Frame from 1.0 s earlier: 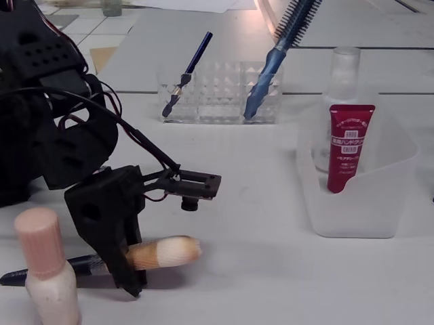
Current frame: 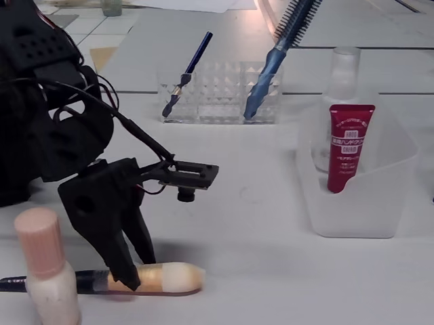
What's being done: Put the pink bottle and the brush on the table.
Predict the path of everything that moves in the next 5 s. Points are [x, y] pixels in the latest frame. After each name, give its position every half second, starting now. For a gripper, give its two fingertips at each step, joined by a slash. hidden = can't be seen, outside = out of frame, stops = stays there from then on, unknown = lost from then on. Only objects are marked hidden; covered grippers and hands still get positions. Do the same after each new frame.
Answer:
makeup brush with navy and tan handle: [96, 281] [97, 274] [97, 270] stops
gripper: [134, 286]/[148, 265] [139, 271]/[159, 242] [151, 231]/[182, 199] [214, 155]/[256, 120] [258, 83]/[281, 48] [229, 75]/[229, 74] [190, 125]/[190, 125] [171, 150]/[171, 150] [160, 159]/[160, 159] stops

